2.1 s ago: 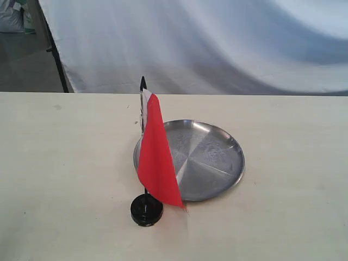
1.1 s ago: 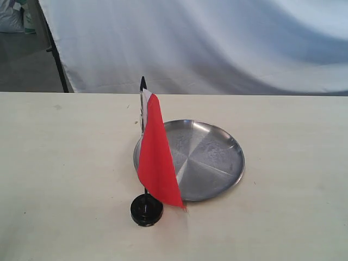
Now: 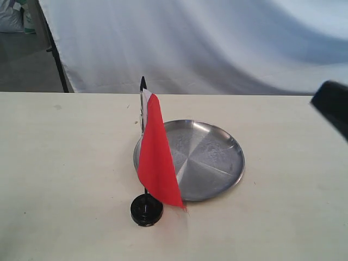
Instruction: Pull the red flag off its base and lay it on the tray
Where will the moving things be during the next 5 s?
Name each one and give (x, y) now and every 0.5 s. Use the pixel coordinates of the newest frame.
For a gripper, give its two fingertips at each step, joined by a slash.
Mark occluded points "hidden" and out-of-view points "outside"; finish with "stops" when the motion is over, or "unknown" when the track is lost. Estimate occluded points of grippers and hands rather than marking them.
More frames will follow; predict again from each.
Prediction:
red flag on black pole: (156, 152) (156, 152) (156, 152) (154, 150) (152, 148) (150, 142) (141, 139) (136, 105) (164, 69) (186, 92) (195, 134)
robot's right gripper: (315, 90)/(315, 90) (225, 194)/(225, 194) (175, 219)/(175, 219) (156, 190)/(156, 190) (144, 197)/(167, 181) (138, 171)/(159, 157) (129, 180)/(148, 170) (127, 166)/(129, 165) (134, 107)/(136, 107) (166, 119)/(168, 119) (177, 159)/(178, 159)

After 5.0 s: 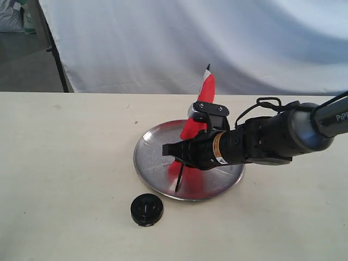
red flag on black pole: (195, 134) (188, 145) stops
robot's right gripper: (177, 159)/(178, 159) (171, 161)/(188, 162) (161, 124)/(161, 124) (159, 88)/(159, 88) (214, 110)/(214, 110) (273, 106)/(273, 106) outside outside outside outside outside

